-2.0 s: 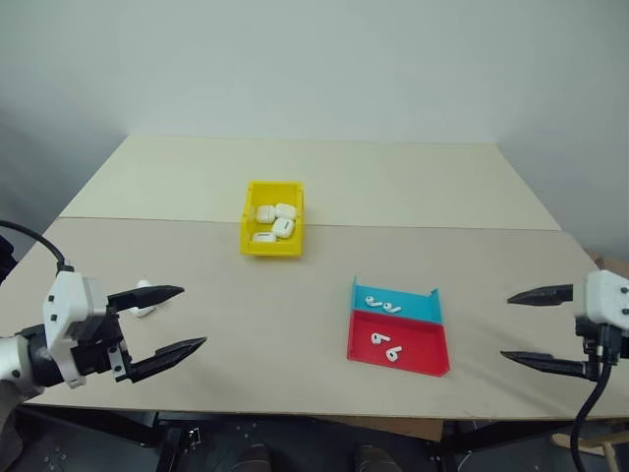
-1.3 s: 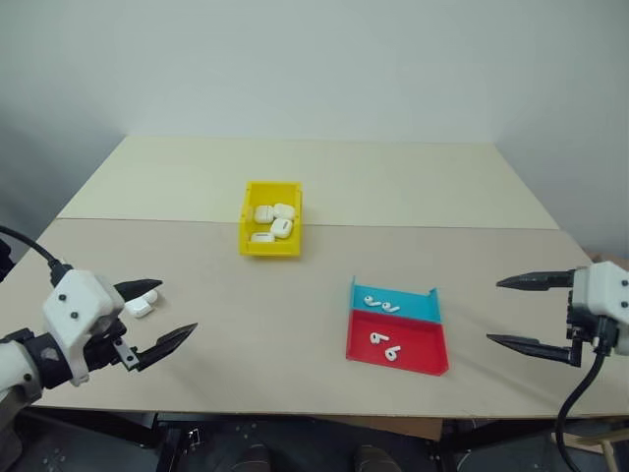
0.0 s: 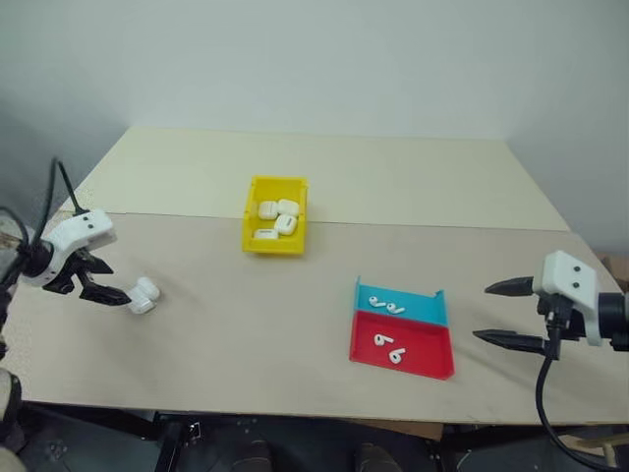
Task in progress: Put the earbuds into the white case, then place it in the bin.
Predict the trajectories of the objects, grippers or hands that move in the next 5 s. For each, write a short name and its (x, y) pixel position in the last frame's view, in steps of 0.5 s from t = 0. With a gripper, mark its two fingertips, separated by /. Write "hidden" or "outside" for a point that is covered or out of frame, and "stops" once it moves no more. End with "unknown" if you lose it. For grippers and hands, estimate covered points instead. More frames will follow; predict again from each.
white earbud charging case: (142, 297) (142, 297) (142, 297) (144, 290) (200, 294) (269, 301) (280, 317) (288, 327) stops
left gripper: (114, 272)/(132, 300) (131, 288)/(145, 317) (134, 288)/(151, 317) (138, 283)/(153, 309) (198, 283)/(213, 315) (273, 283)/(287, 324) (285, 298)/(296, 340) (293, 309)/(304, 351) (290, 309)/(301, 351) stops
right gripper: (485, 291)/(472, 332) (488, 291)/(474, 331) (488, 290)/(474, 329) (486, 292)/(472, 332) (459, 301)/(463, 349) (426, 312)/(452, 371) (402, 321)/(429, 366) (385, 329)/(407, 361) (382, 337)/(402, 363) (386, 343)/(399, 360) (388, 347)/(397, 359)

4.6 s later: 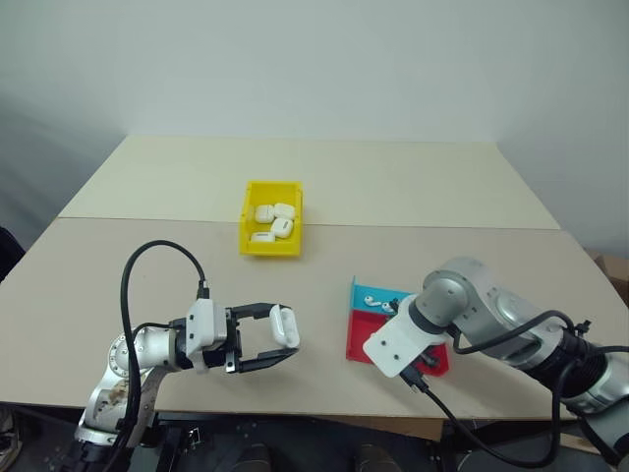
white earbud charging case: (284, 326) (284, 326) (283, 325) (285, 320) (288, 315) (308, 299) (327, 285) (346, 271) (349, 270) (348, 271) (326, 298)
white earbud: hidden hidden hidden hidden hidden (380, 302) (372, 272) (364, 242) (361, 242) (356, 252) (331, 286)
left gripper: (289, 308)/(300, 349) (289, 307)/(299, 348) (288, 306)/(299, 347) (290, 301)/(301, 343) (293, 295)/(304, 338) (314, 278)/(326, 326) (332, 262)/(347, 316) (350, 247)/(368, 307) (354, 245)/(372, 305) (354, 247)/(371, 305) (331, 275)/(343, 328)
right gripper: (387, 345)/(398, 359) (388, 347)/(397, 358) (389, 349)/(395, 358) (387, 343)/(392, 353) (382, 333)/(387, 345) (372, 294)/(376, 311) (364, 262)/(365, 281) (355, 230)/(355, 252) (354, 227)/(353, 255) (353, 234)/(352, 268) (365, 234)/(364, 267)

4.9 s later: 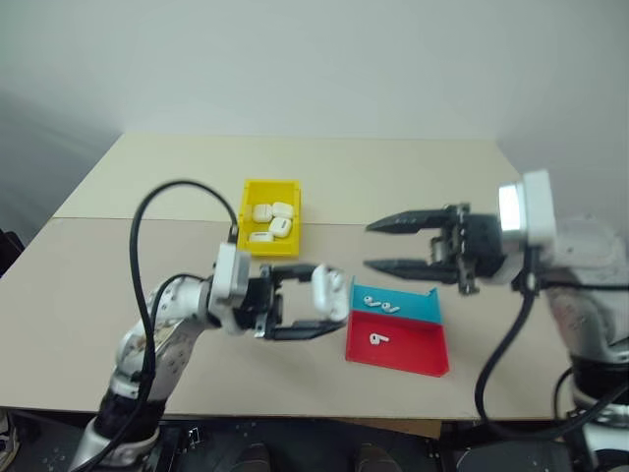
white earbud charging case: (330, 293) (312, 319) (293, 344) (294, 343) (295, 343) (298, 338) (302, 326) (307, 315) (322, 295) (336, 280) (349, 265)
white earbud: (335, 281) (315, 307) (296, 332) (297, 332) (298, 331) (301, 326) (305, 315) (310, 303) (325, 282) (339, 267) (353, 252)
white earbud: (372, 301) (372, 301) (372, 301) (372, 301) (372, 301) (372, 295) (372, 279) (372, 263) (380, 238) (377, 244) (375, 250)
left gripper: (334, 269)/(347, 324) (316, 296)/(327, 347) (299, 323)/(307, 370) (300, 322)/(308, 369) (301, 321)/(309, 367) (304, 316)/(312, 362) (309, 305)/(318, 352) (314, 294)/(324, 341) (329, 272)/(340, 322) (342, 257)/(356, 309) (355, 241)/(372, 297)
right gripper: (365, 228)/(363, 263) (369, 260)/(370, 284) (372, 291)/(377, 306) (371, 293)/(375, 307) (371, 295)/(373, 307) (371, 290)/(372, 299) (372, 274)/(372, 284) (373, 257)/(372, 268) (380, 233)/(376, 247) (376, 238)/(371, 255) (372, 243)/(366, 262)

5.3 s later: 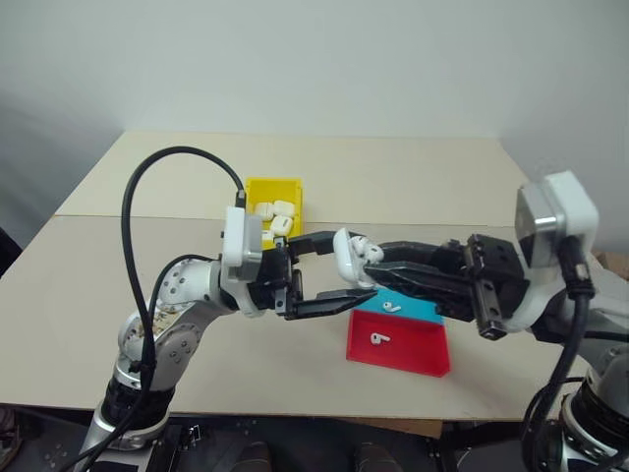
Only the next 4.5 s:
white earbud charging case: (355, 259) (360, 266) (365, 273) (375, 277) (378, 283) (383, 283) hidden hidden hidden (266, 225)
white earbud: (359, 246) (364, 254) (369, 262) (378, 265) hidden hidden hidden hidden hidden hidden
white earbud: (372, 255) (374, 268) (375, 281) (382, 287) hidden hidden hidden hidden hidden hidden
left gripper: (361, 235)/(378, 292) (366, 244)/(381, 298) (371, 252)/(383, 303) (381, 257)/(390, 306) (383, 262)/(392, 310) (386, 262)/(396, 309) (325, 235)/(343, 261) (263, 208)/(289, 212) (257, 186)/(302, 189) (238, 231)/(270, 258)
right gripper: (370, 248)/(363, 268) (376, 236)/(371, 256) (383, 225)/(379, 244) (374, 233)/(374, 237) (364, 259)/(364, 263) (359, 276)/(359, 280) (377, 248)/(377, 251) (396, 219)/(396, 222) (393, 227)/(393, 230) (433, 295)/(433, 298)

